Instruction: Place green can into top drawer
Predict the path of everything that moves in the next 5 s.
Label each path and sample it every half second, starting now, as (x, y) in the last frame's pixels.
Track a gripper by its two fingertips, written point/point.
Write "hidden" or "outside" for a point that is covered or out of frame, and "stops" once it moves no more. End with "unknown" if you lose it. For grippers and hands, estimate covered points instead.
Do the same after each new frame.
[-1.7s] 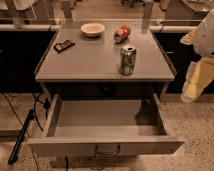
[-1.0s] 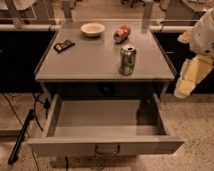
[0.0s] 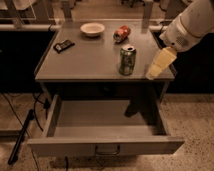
yellow-fingered robot gripper: (149, 77)/(160, 37) (139, 73)/(154, 37) (135, 72)/(152, 37) (136, 77)/(153, 44) (133, 79)/(152, 49) (131, 78)/(151, 49) (127, 76)/(148, 48) (123, 75)/(145, 47) (120, 75)/(141, 47) (115, 74)/(135, 46) (113, 71)/(128, 49)

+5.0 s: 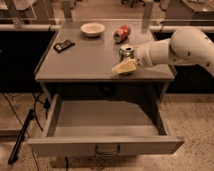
green can: (126, 60) (125, 60) (127, 60) (130, 58) (133, 55) (136, 51) (139, 53) (140, 62) (135, 76) (131, 85) (127, 93)
yellow-fingered robot gripper: (113, 71)/(128, 49) (114, 68)/(125, 52) (117, 66)/(126, 52) (120, 65)/(130, 51) (123, 61)/(132, 47) (126, 57)/(135, 43) (128, 61)/(137, 45) (128, 71)/(137, 54) (124, 87)/(132, 69) (121, 96)/(127, 77) (117, 105)/(123, 85)

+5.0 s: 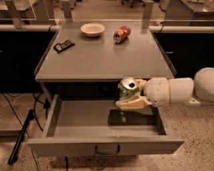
green can: (127, 93) (118, 100) (108, 107) (107, 108) (105, 109) (102, 110) (101, 111) stops
yellow-fingered robot gripper: (117, 105)/(123, 85) (109, 111)/(114, 93) (101, 117)/(105, 100) (99, 118)/(103, 100) (98, 119)/(102, 101) (96, 119)/(100, 102) (95, 121)/(99, 103) (95, 122)/(98, 105) stops

